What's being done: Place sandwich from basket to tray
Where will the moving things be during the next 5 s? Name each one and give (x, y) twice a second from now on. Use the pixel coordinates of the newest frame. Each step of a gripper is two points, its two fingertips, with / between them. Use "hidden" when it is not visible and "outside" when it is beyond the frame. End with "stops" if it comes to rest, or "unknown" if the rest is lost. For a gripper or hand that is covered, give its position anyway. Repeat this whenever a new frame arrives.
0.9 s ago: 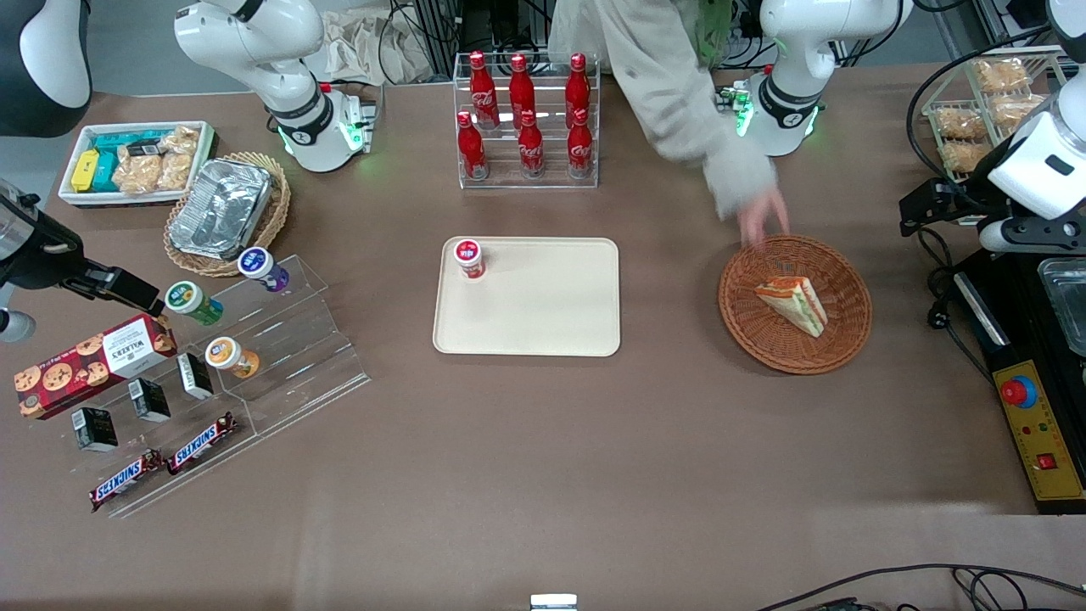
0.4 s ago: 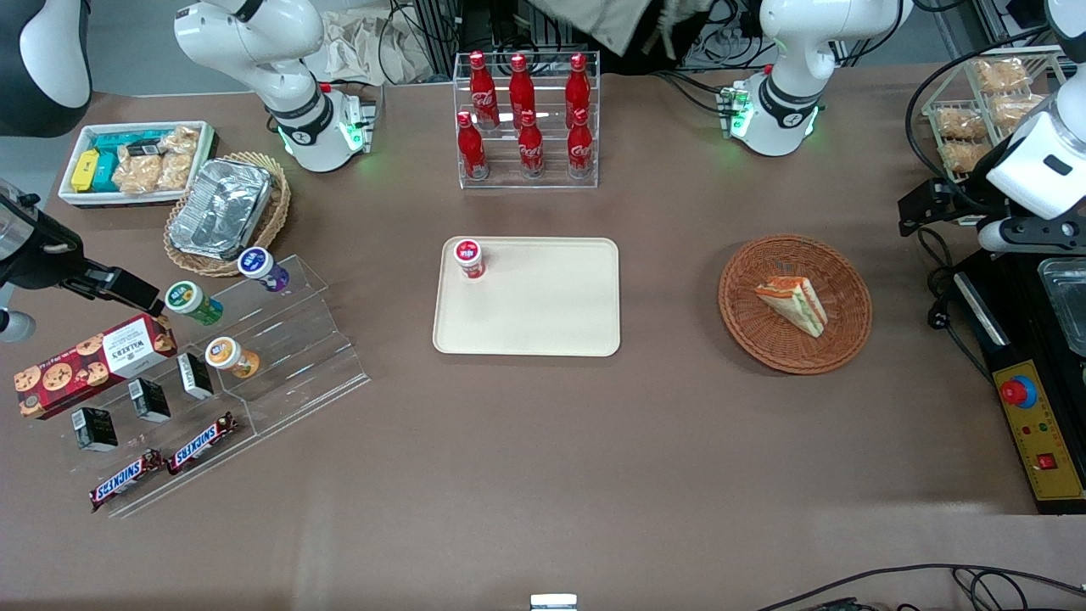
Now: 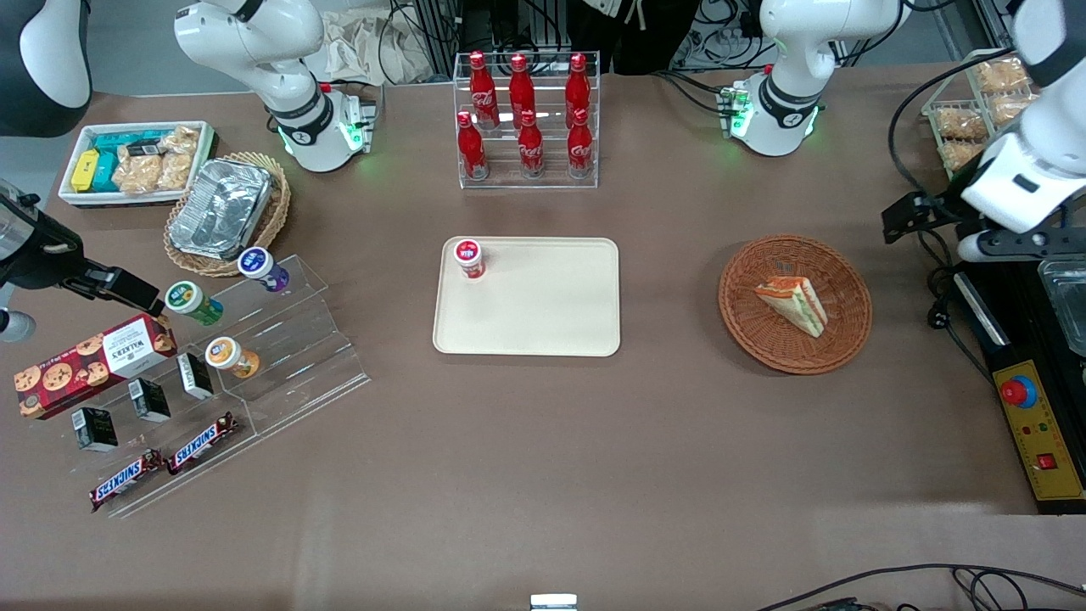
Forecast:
wrapped triangular sandwich: (794, 304) (794, 304) (794, 304) (794, 304) (794, 304) (794, 304) (813, 290) (844, 268) (867, 247) (798, 241) (678, 286)
gripper: (887, 239)/(951, 236) (842, 245)/(890, 228) (819, 266)/(854, 241) (803, 296)/(829, 267) (793, 305)/(818, 274) (786, 303)/(801, 283) (805, 288)/(810, 282) (844, 257)/(850, 251) (867, 231)/(876, 226) (793, 219)/(803, 216) (668, 256)/(678, 255)

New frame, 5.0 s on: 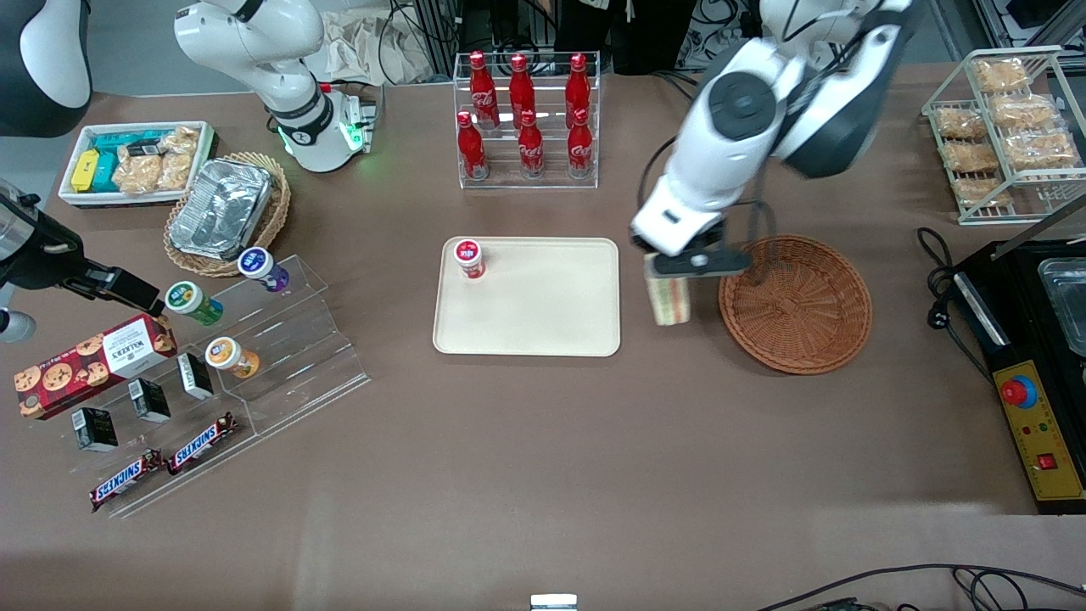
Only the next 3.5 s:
wrapped triangular sandwich: (669, 290) (640, 299) (612, 307) (599, 311) stops
gripper: (659, 259)/(668, 259) (590, 277)/(598, 277) (593, 281)/(601, 281) (591, 284)/(598, 284) (600, 288)/(631, 287) (643, 288)/(695, 278) (737, 288)/(795, 275) (846, 245)/(911, 237)

